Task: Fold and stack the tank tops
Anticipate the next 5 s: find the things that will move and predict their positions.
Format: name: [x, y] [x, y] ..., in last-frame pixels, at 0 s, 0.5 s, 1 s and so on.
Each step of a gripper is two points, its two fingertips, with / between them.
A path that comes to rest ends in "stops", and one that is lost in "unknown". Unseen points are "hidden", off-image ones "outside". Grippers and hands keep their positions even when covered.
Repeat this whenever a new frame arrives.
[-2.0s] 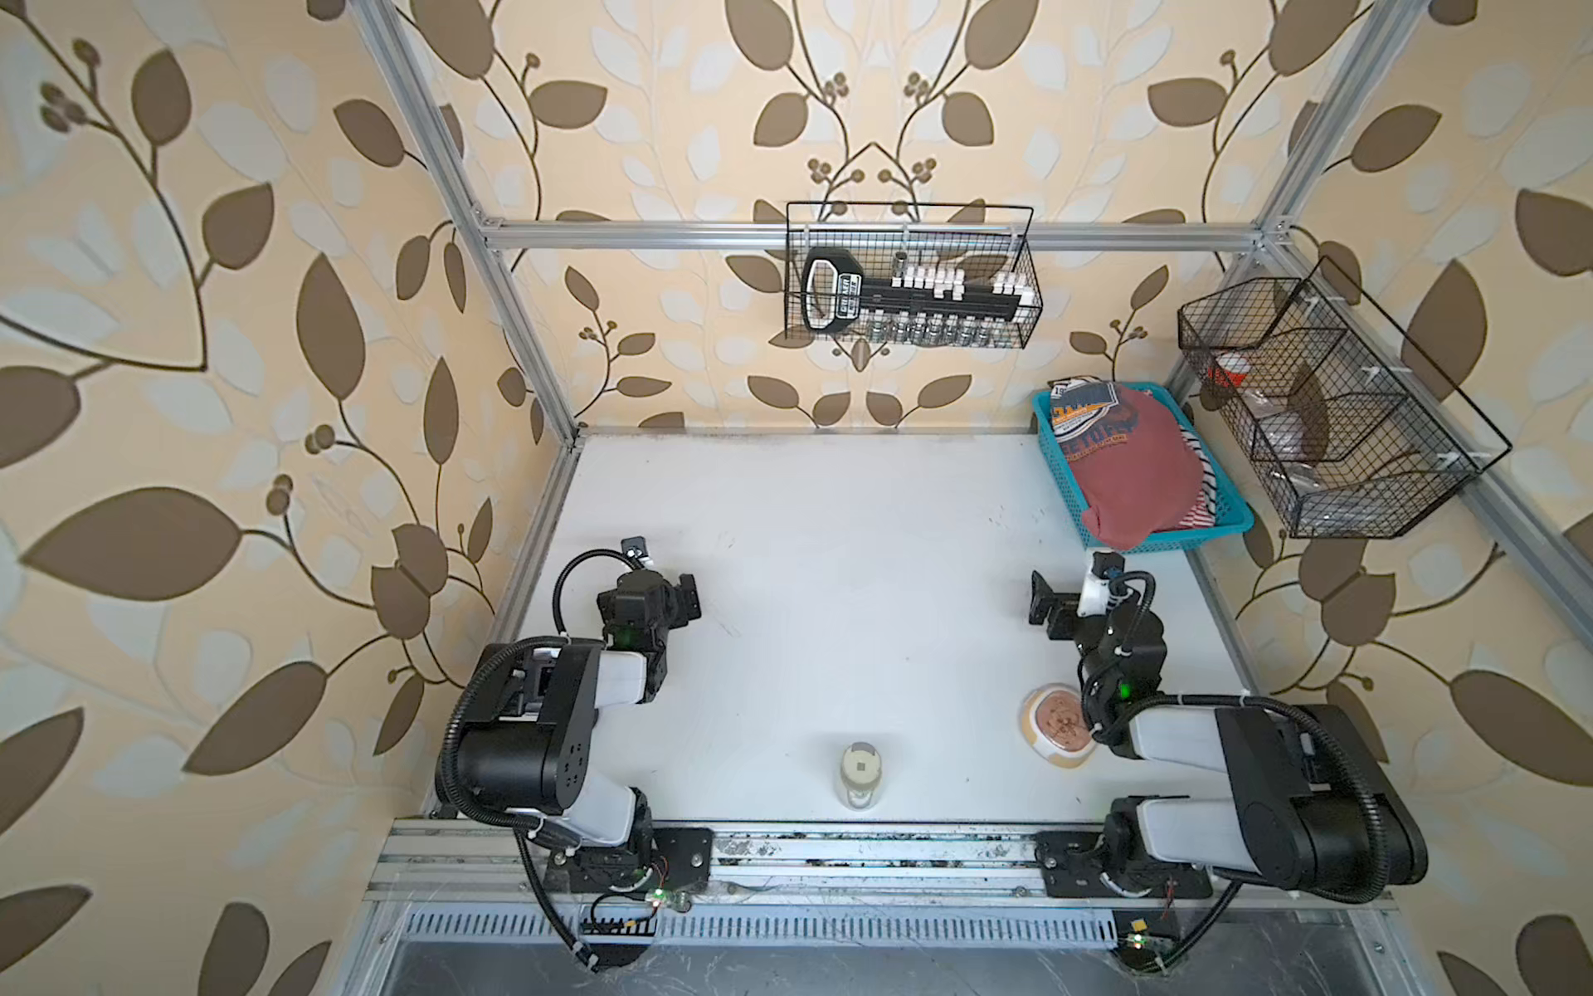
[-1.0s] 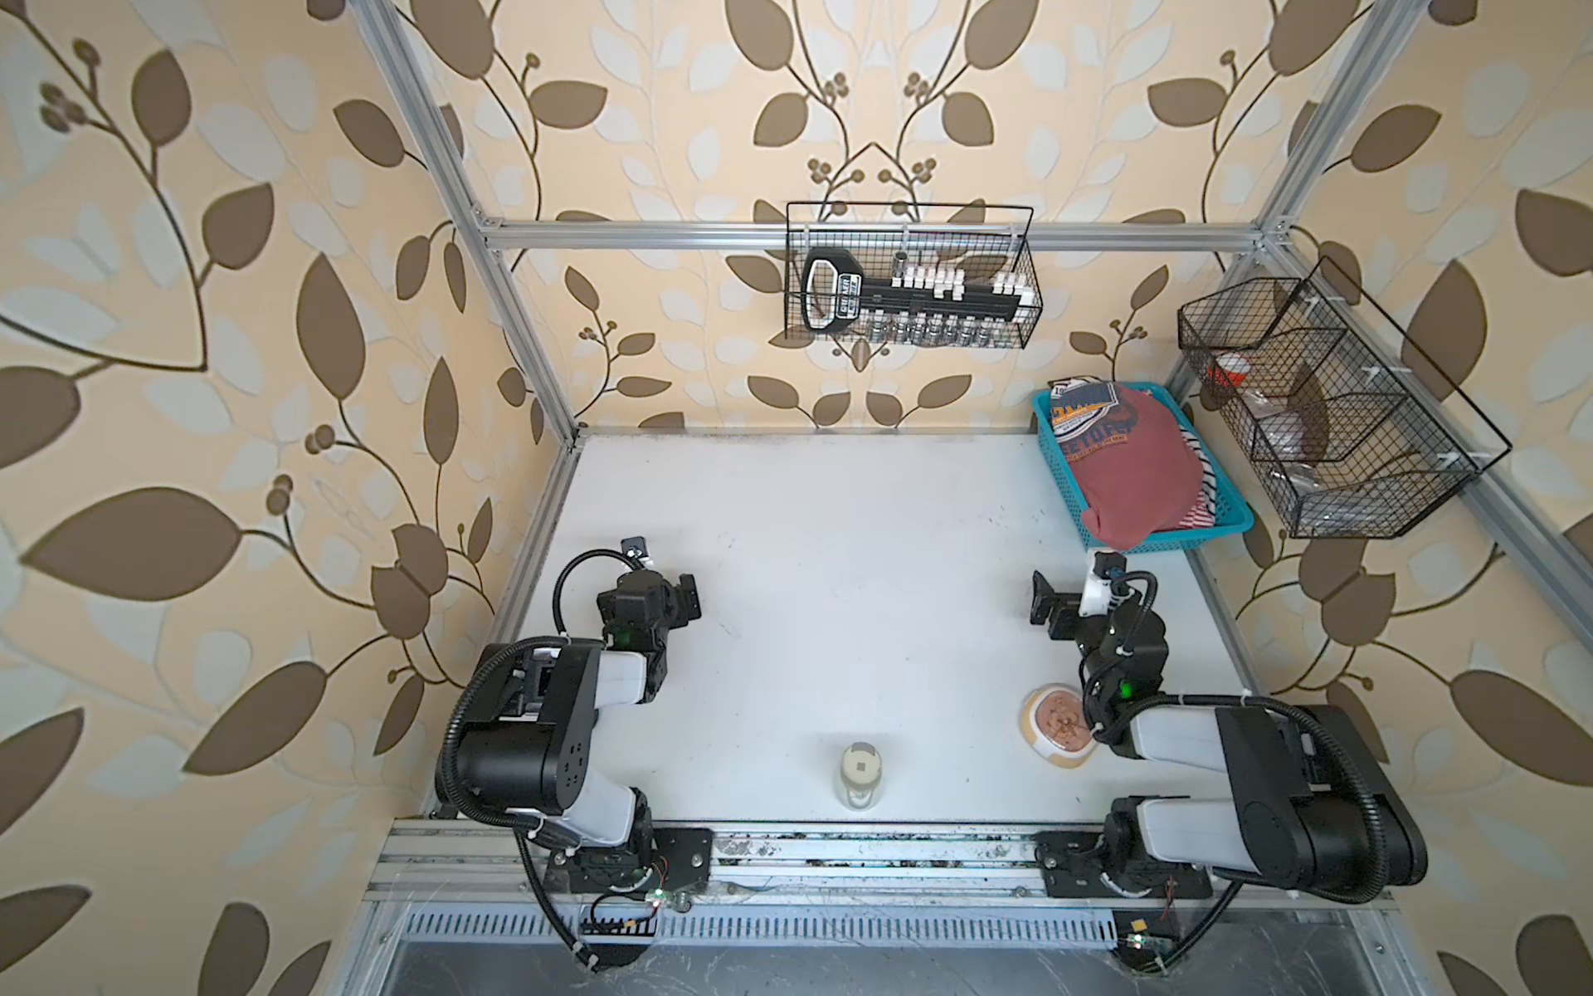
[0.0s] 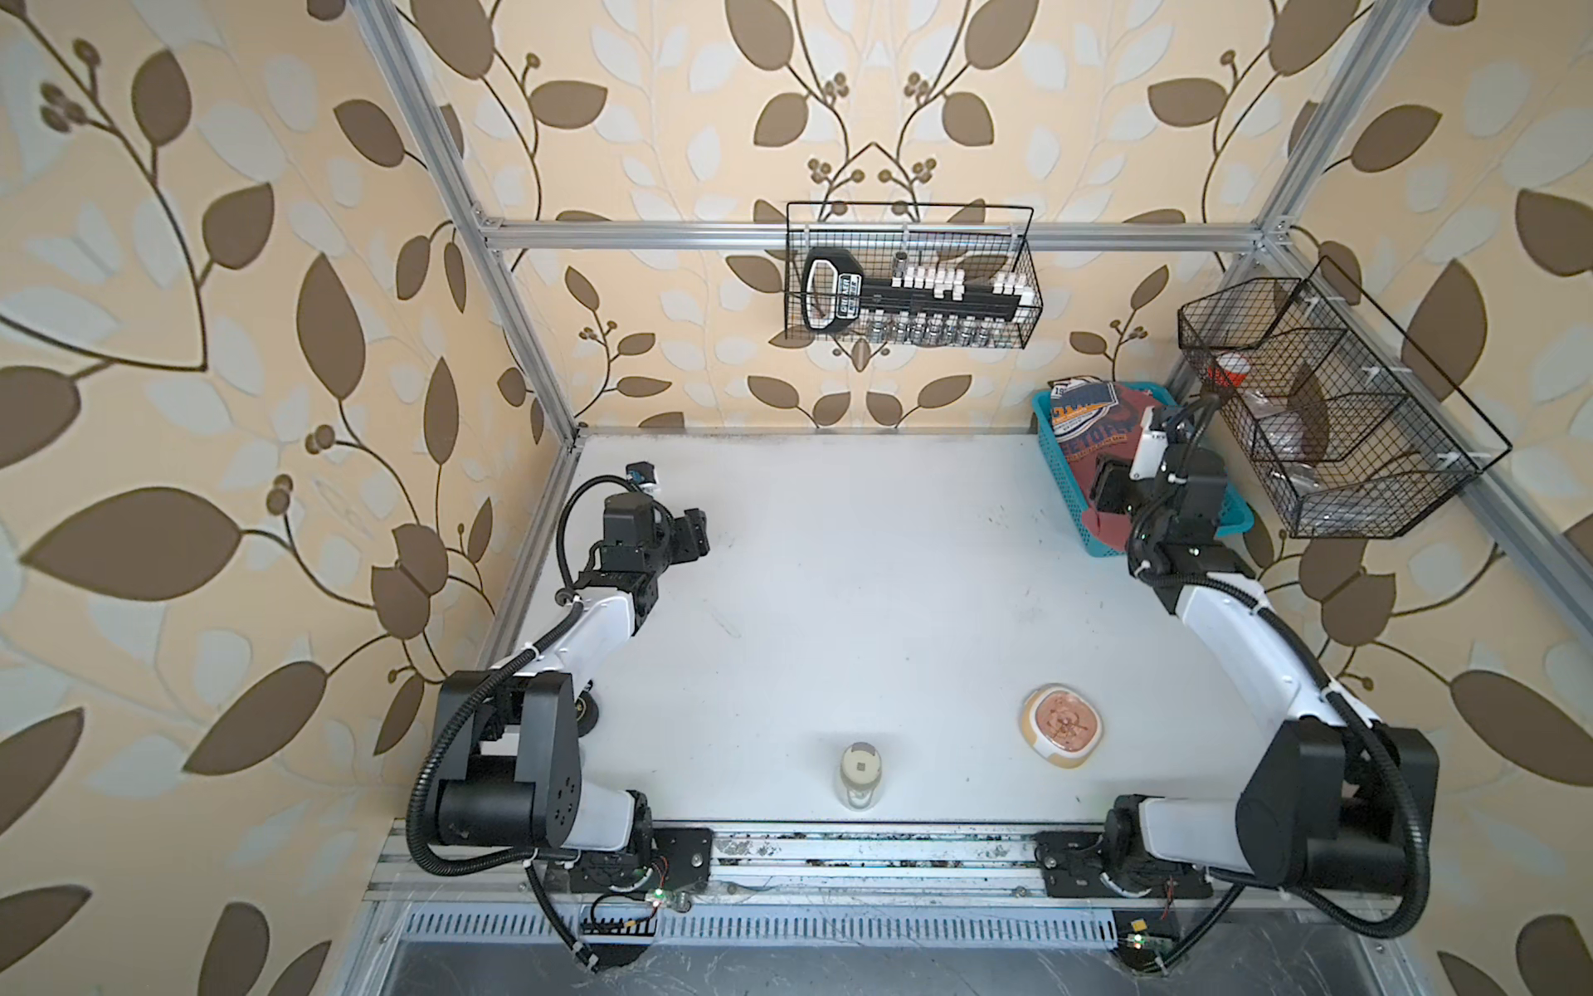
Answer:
red tank top with navy trim: [1125, 458] [1125, 458] [1125, 458] [1125, 458] [1127, 460] [1096, 458] [1012, 444] [928, 431] [913, 520] [922, 527] [916, 533]
robot's left gripper: [661, 525]/[703, 517] [704, 533]/[743, 527] [705, 535]/[745, 528] [707, 534]/[746, 527] [708, 534]/[747, 528] [710, 526]/[749, 520] [708, 513]/[748, 506] [705, 506]/[745, 498] [726, 515]/[764, 506] [825, 537]/[863, 540] [822, 548]/[861, 558]
robot's right gripper: [1099, 457]/[1142, 461] [1104, 498]/[1142, 504] [1093, 507]/[1120, 513] [1096, 517]/[1098, 517] [1120, 476]/[1121, 476] [1153, 362]/[1154, 363] [1103, 218]/[1104, 217] [966, 260]/[966, 260] [974, 483]/[974, 483] [991, 482]/[992, 482] [849, 494]/[855, 498]

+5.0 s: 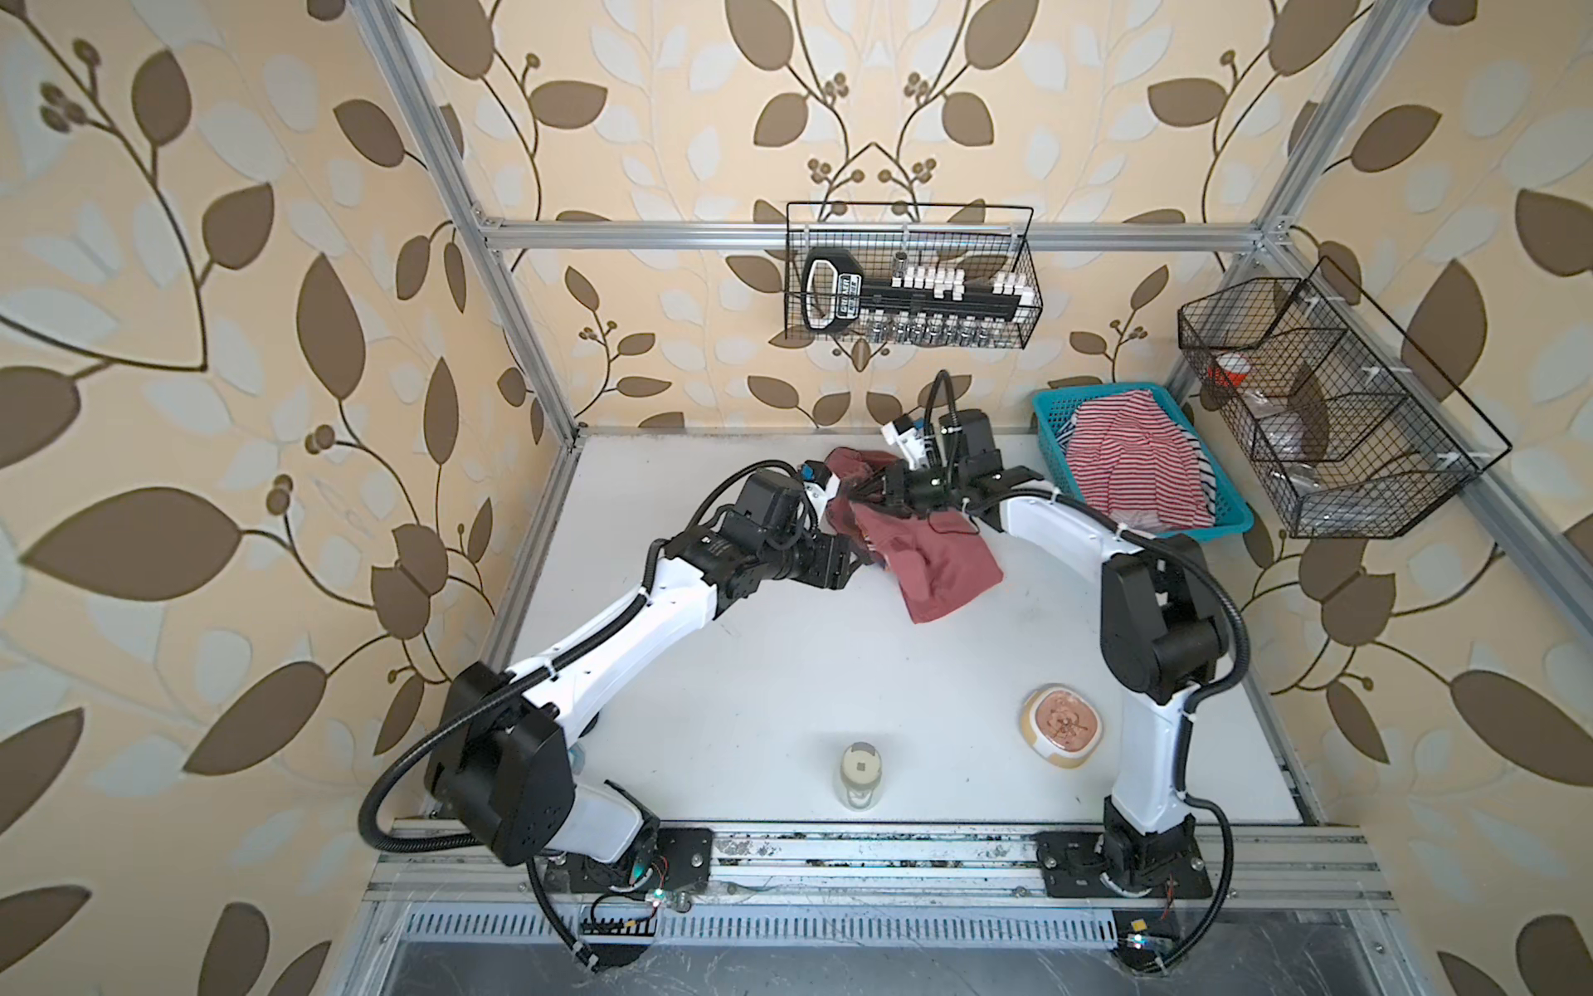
red tank top with navy trim: [916, 533] [909, 536] [903, 538] [899, 537] [894, 535] [886, 535] [890, 539] [888, 527] [900, 487] [904, 470] [902, 472]
robot's left gripper: [822, 548]/[861, 558] [835, 581]/[872, 596] [846, 628]/[880, 643] [866, 627]/[901, 634] [876, 621]/[911, 622] [880, 616]/[903, 616] [863, 620]/[864, 620] [749, 599]/[749, 600] [712, 539]/[713, 539] [702, 384]/[702, 384] [700, 381]/[701, 381]
robot's right gripper: [849, 494]/[855, 498] [908, 496]/[917, 501] [928, 631]/[943, 633] [915, 631]/[932, 632] [912, 616]/[932, 618] [913, 613]/[917, 613] [943, 609]/[944, 609] [1006, 568]/[1007, 568] [1040, 529]/[1041, 529] [1079, 359]/[1080, 359] [1093, 351]/[1094, 351]

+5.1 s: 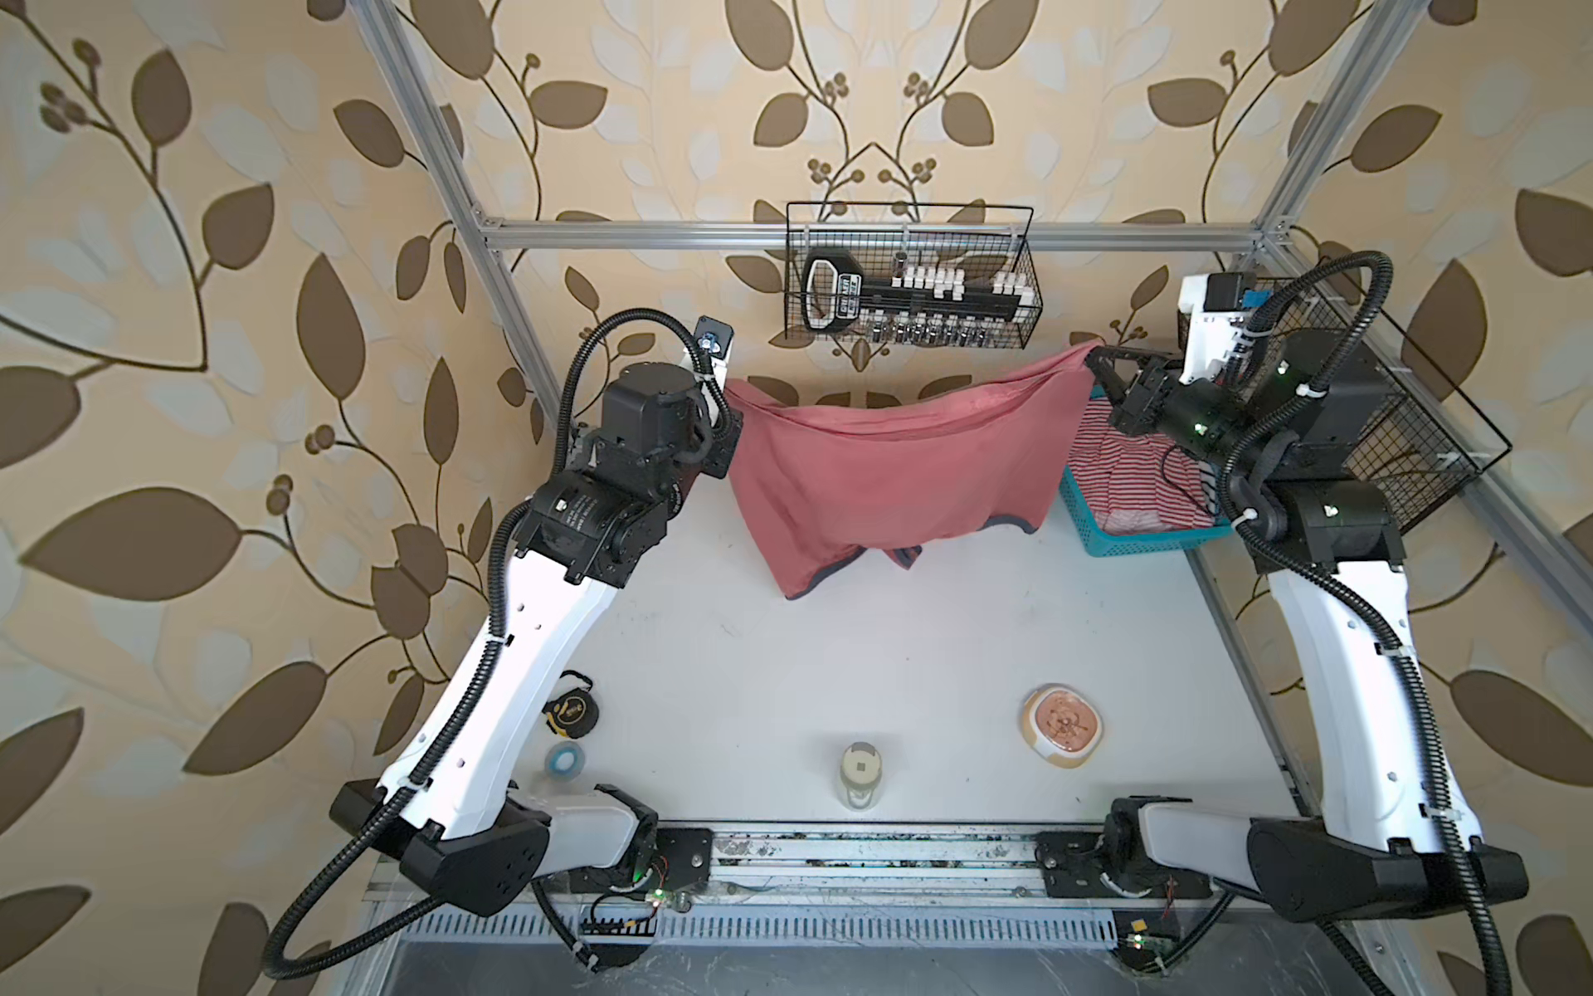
red tank top with navy trim: [901, 473] [900, 432] [893, 381] [897, 437] [907, 478] [913, 428] [892, 349] [903, 462] [947, 443] [893, 556] [879, 559]
robot's left gripper: [706, 396]/[706, 396] [738, 297]/[739, 298] [714, 261]/[714, 261] [730, 303]/[731, 303] [711, 253]/[712, 254] [756, 211]/[757, 212] [713, 274]/[714, 274] [750, 329]/[750, 329] [652, 230]/[653, 231] [739, 255]/[740, 255] [776, 345]/[777, 345]
robot's right gripper: [1088, 352]/[1089, 352] [1050, 271]/[1051, 271] [1066, 288]/[1067, 288] [1105, 311]/[1106, 311] [1140, 263]/[1140, 262] [1096, 162]/[1097, 161] [1104, 269]/[1104, 268] [1076, 317]/[1077, 317] [1291, 312]/[1292, 311] [1120, 313]/[1121, 313] [1016, 363]/[1016, 363]

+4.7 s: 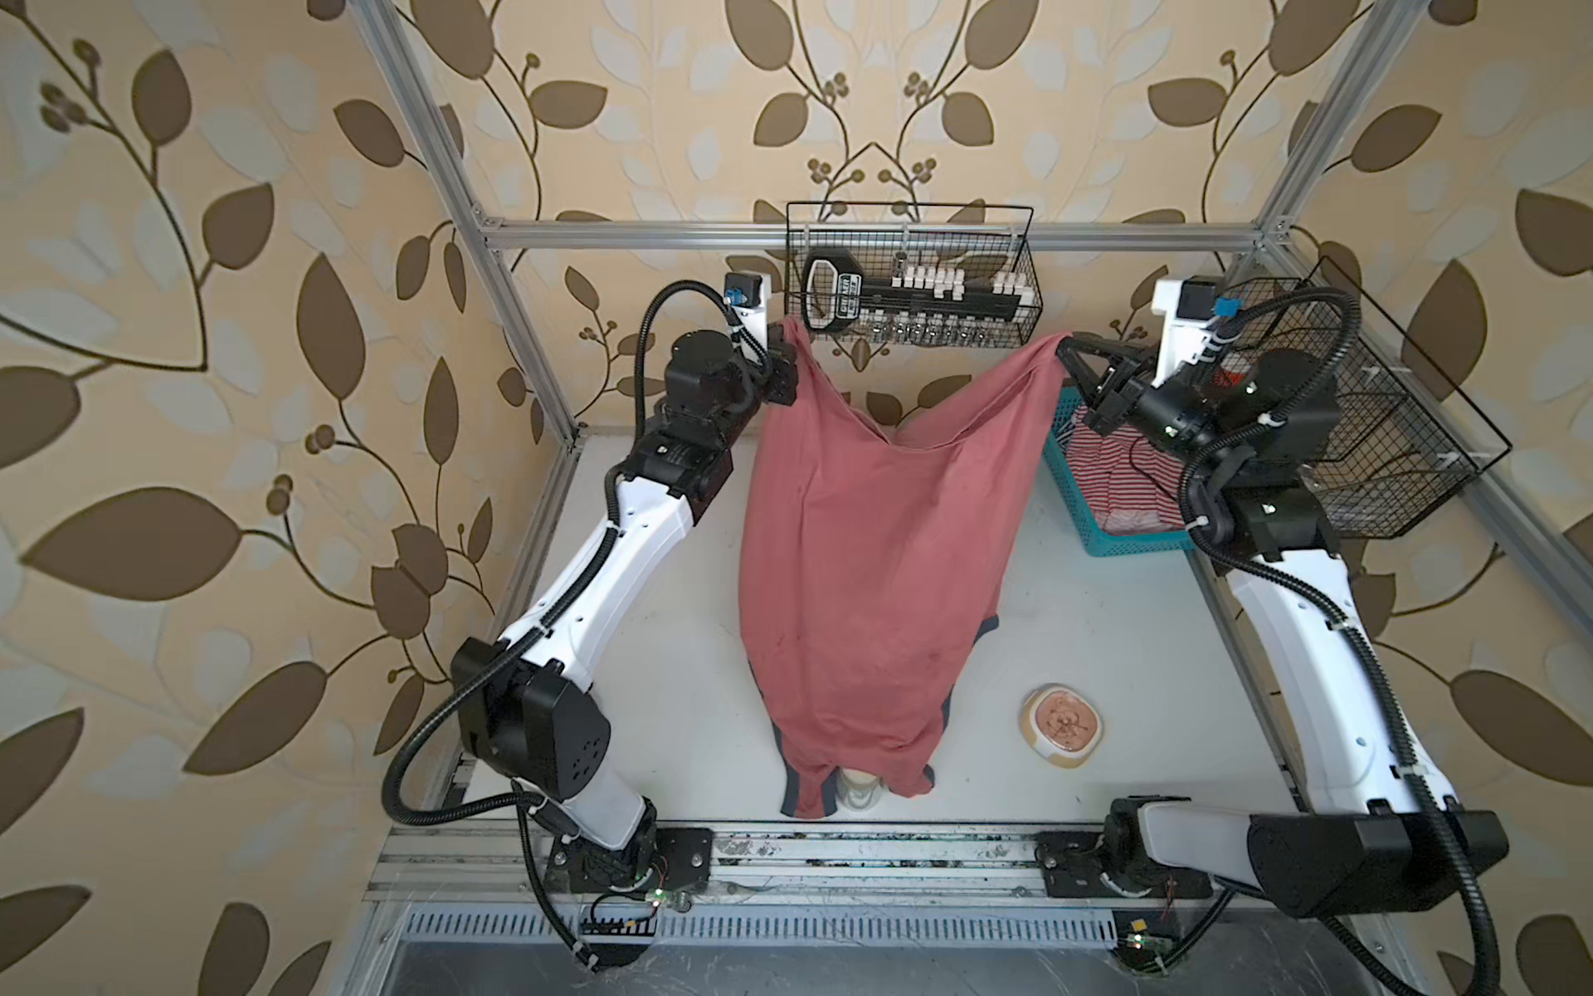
red tank top with navy trim: [876, 573] [881, 550] [883, 538] [881, 548] [881, 552] [881, 553] [875, 555] [864, 558] [846, 555] [826, 555] [826, 555]
robot's left gripper: [781, 325]/[782, 325] [774, 357]/[775, 357] [786, 382]/[786, 382] [777, 380]/[789, 375] [769, 421]/[789, 411] [841, 512]/[841, 512] [818, 601]/[818, 601] [781, 576]/[781, 576] [757, 521]/[758, 521] [746, 451]/[755, 451] [767, 593]/[767, 593]
robot's right gripper: [1057, 340]/[1058, 340] [995, 390]/[996, 390] [975, 423]/[975, 423] [969, 411]/[974, 416] [973, 405]/[980, 413] [930, 508]/[932, 509] [937, 580]/[941, 580] [910, 622]/[911, 622] [825, 646]/[830, 647] [873, 560]/[884, 563] [945, 576]/[946, 576]

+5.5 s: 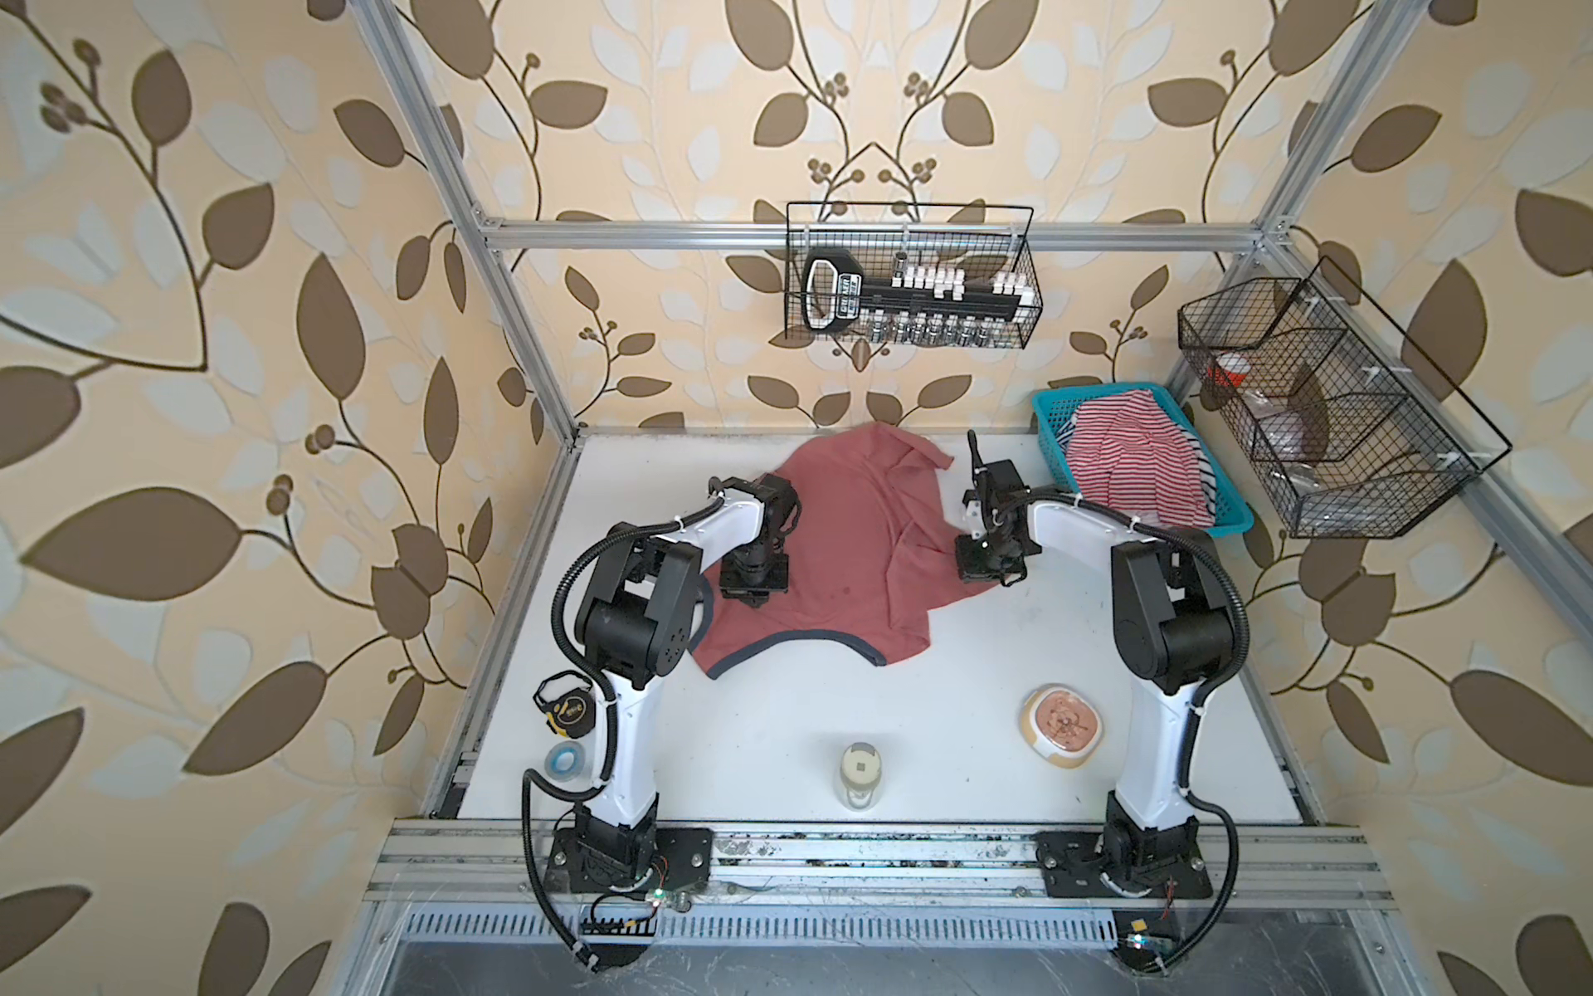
robot's left gripper: [754, 604]/[754, 604] [695, 571]/[695, 571] [688, 542]/[689, 542] [715, 511]/[716, 511] [772, 593]/[772, 593] [776, 595]/[776, 595] [776, 595]/[776, 595] [775, 595]/[776, 595] [776, 595]/[776, 595] [764, 599]/[765, 599] [750, 602]/[751, 602]
robot's right gripper: [967, 578]/[968, 578] [993, 605]/[994, 605] [979, 638]/[980, 638] [966, 542]/[980, 544] [969, 501]/[985, 506] [963, 483]/[976, 490] [967, 490]/[980, 497] [967, 486]/[978, 491] [968, 492]/[972, 494] [982, 475]/[982, 476] [1017, 408]/[1018, 408]

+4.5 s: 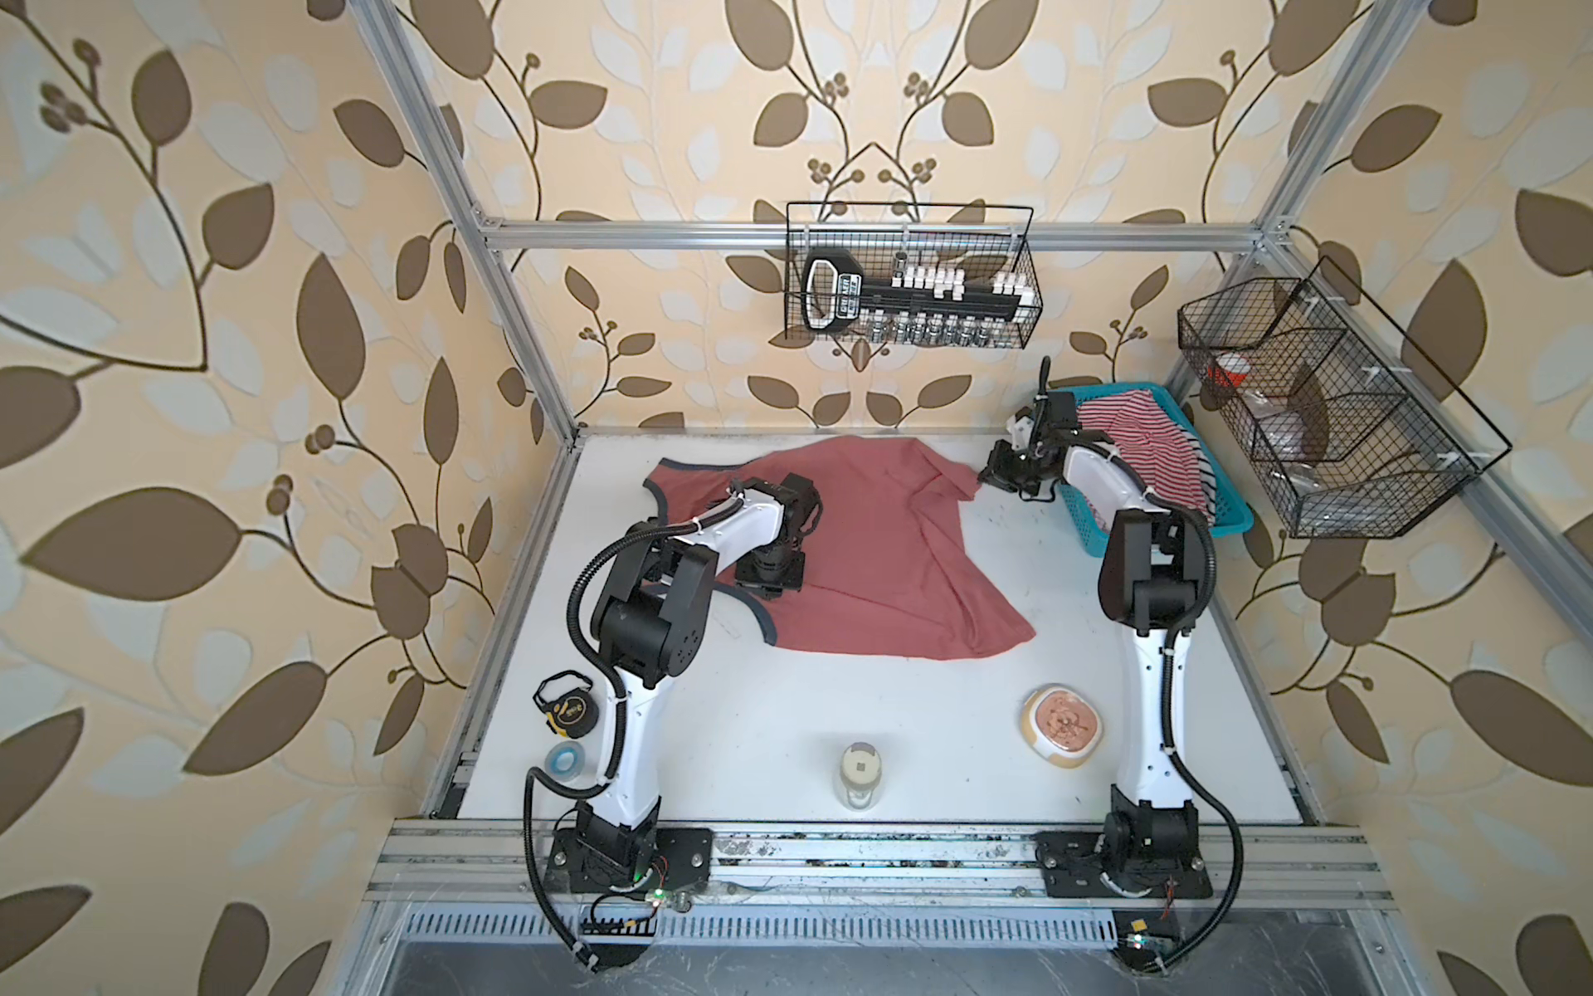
robot's left gripper: [764, 599]/[765, 599] [750, 602]/[751, 602] [741, 604]/[741, 604] [760, 560]/[761, 560] [761, 528]/[761, 528] [736, 556]/[736, 556] [730, 560]/[731, 560] [734, 540]/[753, 536] [733, 644]/[754, 645] [735, 655]/[759, 655] [735, 658]/[761, 658]
robot's right gripper: [982, 476]/[982, 476] [1017, 408]/[1018, 408] [996, 403]/[1006, 410] [995, 433]/[1004, 437] [985, 616]/[985, 616] [994, 640]/[995, 640] [1016, 661]/[1016, 661] [1002, 610]/[1014, 612] [1014, 638]/[1035, 639] [1018, 663]/[1041, 665] [1017, 680]/[1039, 683]

